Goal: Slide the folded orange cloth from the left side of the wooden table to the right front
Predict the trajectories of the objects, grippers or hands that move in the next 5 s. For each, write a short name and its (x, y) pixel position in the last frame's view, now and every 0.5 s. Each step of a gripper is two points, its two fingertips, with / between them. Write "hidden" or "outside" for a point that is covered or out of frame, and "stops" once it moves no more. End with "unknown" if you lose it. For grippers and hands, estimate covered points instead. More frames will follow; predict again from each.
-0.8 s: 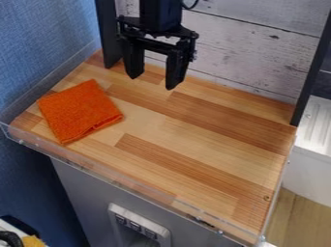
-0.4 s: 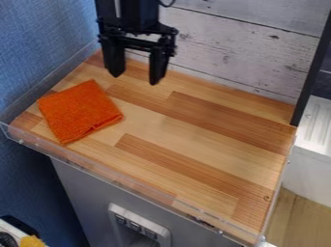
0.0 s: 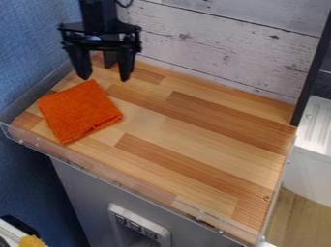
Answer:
folded orange cloth: (79, 110) (79, 110) (79, 110) (79, 110) (79, 110) (84, 111) (93, 111) (106, 115) (135, 132) (161, 147) (172, 152)
black robot gripper: (86, 79)/(124, 81) (69, 79)/(109, 76) (63, 81)/(98, 77) (71, 88)/(94, 85) (79, 95)/(90, 93) (89, 102)/(95, 101) (100, 109)/(106, 108) (116, 118)/(121, 119) (146, 138)/(151, 139) (171, 155)/(177, 157) (178, 156)/(190, 161)

